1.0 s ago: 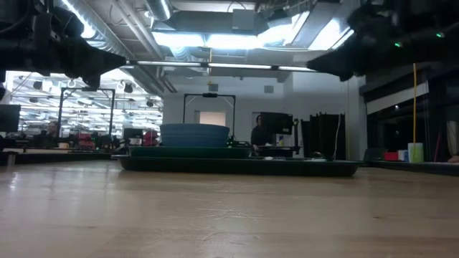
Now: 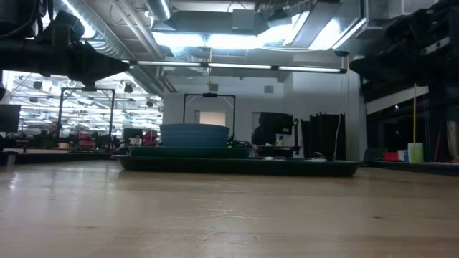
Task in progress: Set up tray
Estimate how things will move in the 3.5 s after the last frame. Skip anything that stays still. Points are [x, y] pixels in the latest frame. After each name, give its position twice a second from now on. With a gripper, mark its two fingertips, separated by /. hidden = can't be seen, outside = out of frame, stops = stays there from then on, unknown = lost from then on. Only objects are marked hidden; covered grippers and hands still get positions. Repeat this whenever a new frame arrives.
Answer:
robot's right gripper: [351, 67]/[351, 67] [351, 66]/[351, 67] [381, 51]/[380, 52] [396, 42]/[395, 43] [395, 48]/[395, 48] stops

